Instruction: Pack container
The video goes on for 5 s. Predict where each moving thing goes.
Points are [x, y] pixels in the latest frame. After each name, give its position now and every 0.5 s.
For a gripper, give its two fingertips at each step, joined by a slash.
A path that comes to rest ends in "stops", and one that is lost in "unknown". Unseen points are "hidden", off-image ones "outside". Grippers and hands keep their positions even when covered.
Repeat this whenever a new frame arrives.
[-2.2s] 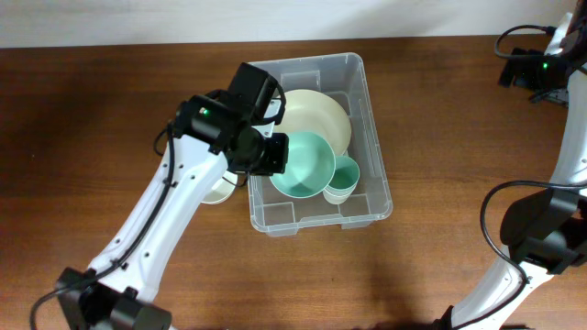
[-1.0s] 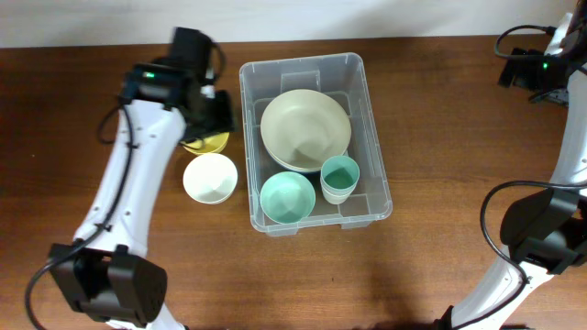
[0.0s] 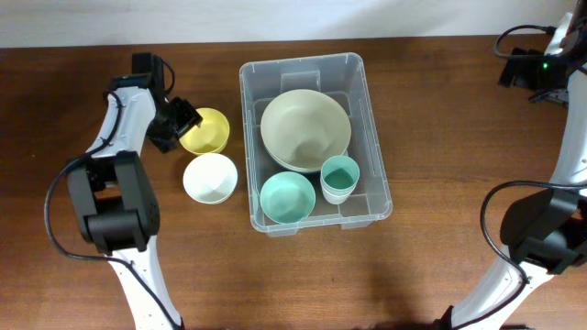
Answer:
yellow bowl: [204, 131] [203, 130] [187, 83] [281, 122] [303, 157] [292, 177] [287, 193] stops
robot's left gripper: [178, 145]/[200, 126] [190, 150]/[190, 150] [175, 93]/[175, 93] [273, 134]/[273, 134] [281, 157]/[281, 157] [265, 169]/[276, 170] [249, 151]/[277, 151] [270, 149]/[270, 149] [297, 174]/[297, 174] [298, 191]/[298, 191] [295, 187]/[295, 187]

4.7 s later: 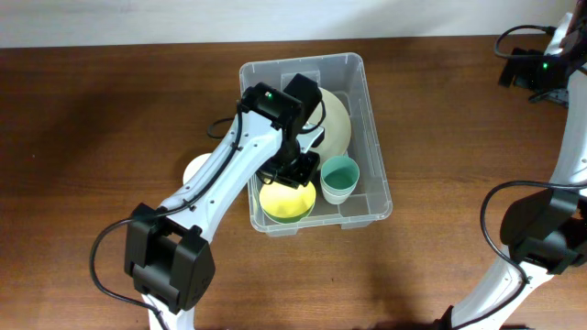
robot's left gripper: [298, 185]/[298, 185] [293, 184]/[293, 184] [291, 186]/[291, 186] [259, 157]/[259, 157] [271, 153]/[271, 153] [287, 172]/[287, 172] [288, 174]/[288, 174] [268, 171]/[268, 171] [268, 127]/[268, 127] [159, 132]/[201, 125] [165, 153]/[202, 146]

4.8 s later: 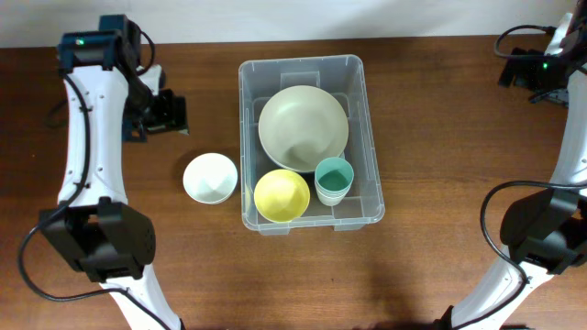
white bowl: [210, 178] [210, 178] [212, 179] [228, 172] [266, 137] [281, 151] [291, 171] [288, 178] [283, 191] stops
robot's left gripper: [151, 139]/[191, 131] [181, 174]/[213, 167] [199, 202]/[208, 200] [197, 169]/[197, 169] [238, 128]/[238, 128] [270, 165]/[270, 165] [266, 176]/[266, 176] [252, 178]/[278, 177] [226, 152]/[257, 145] [89, 136]/[147, 104] [79, 141]/[138, 107]

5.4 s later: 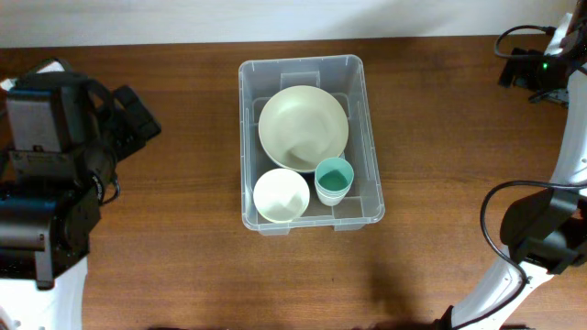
robot's left gripper: [78, 133]/[137, 98] [62, 133]/[122, 94] [11, 210]/[70, 166] [42, 217]/[93, 179] [85, 204]/[128, 174] [101, 211]/[142, 188] [116, 210]/[156, 193] [131, 203]/[179, 195] [136, 201]/[191, 199] [141, 205]/[193, 202] [146, 210]/[197, 207]

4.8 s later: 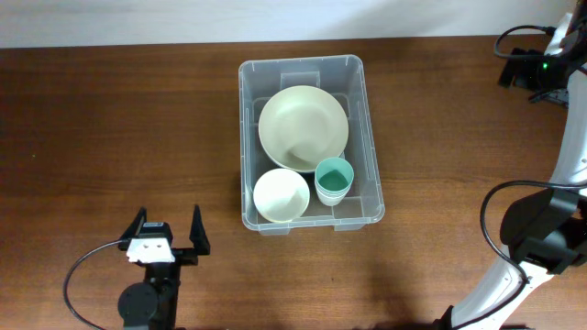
robot's right gripper: [506, 78]/[552, 95] [506, 78]/[552, 95] [506, 78]/[552, 95] [506, 78]/[552, 95] [511, 80]/[558, 95] outside [523, 17]/outside [467, 131]/[534, 130] [442, 172]/[502, 169] [440, 187]/[499, 184] [430, 189]/[485, 185]

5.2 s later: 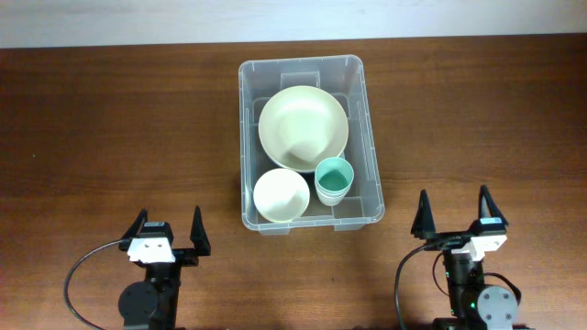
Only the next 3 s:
robot's right gripper: [425, 191]/[478, 188] [414, 201]/[463, 199] stops

